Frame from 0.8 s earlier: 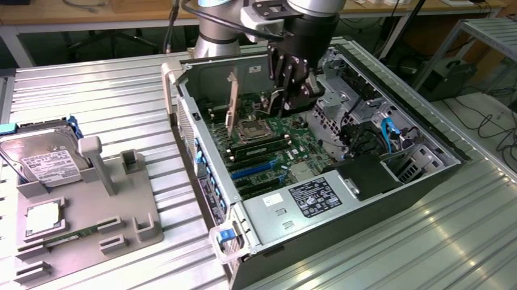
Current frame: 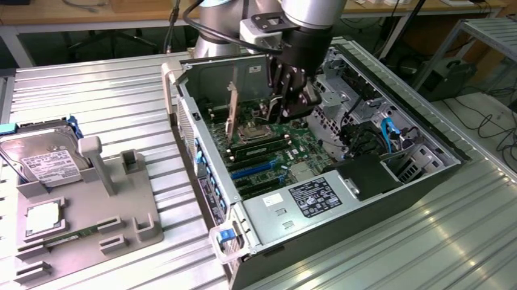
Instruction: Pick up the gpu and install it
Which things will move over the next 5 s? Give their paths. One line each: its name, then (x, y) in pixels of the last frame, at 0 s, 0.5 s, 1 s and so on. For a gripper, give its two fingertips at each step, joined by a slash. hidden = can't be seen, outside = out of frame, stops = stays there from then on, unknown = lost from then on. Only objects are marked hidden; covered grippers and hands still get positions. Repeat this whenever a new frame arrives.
graphics card with metal bracket: (271, 110) (271, 113) (271, 115) (271, 117) (270, 119) (270, 120) (269, 121) (269, 123) (269, 124) stops
gripper: (277, 114)/(282, 121) (277, 116)/(282, 123) (277, 118)/(281, 125) (276, 119)/(281, 126) (276, 120)/(281, 127) (276, 122)/(280, 129) (275, 123)/(280, 130) (275, 124)/(280, 131) (275, 125)/(279, 132) stops

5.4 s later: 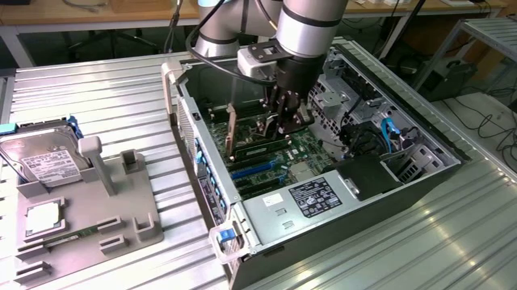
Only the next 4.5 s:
graphics card with metal bracket: (267, 129) (267, 130) (267, 130) (267, 132) (266, 133) (265, 136) (264, 139) (262, 142) (259, 146) (257, 149)
gripper: (274, 129)/(278, 136) (273, 130)/(278, 137) (273, 131)/(277, 138) (273, 132)/(277, 139) (272, 133)/(277, 140) (272, 136)/(276, 143) (271, 139)/(275, 145) (270, 141)/(273, 148) (267, 143)/(270, 150) (265, 149)/(269, 156)

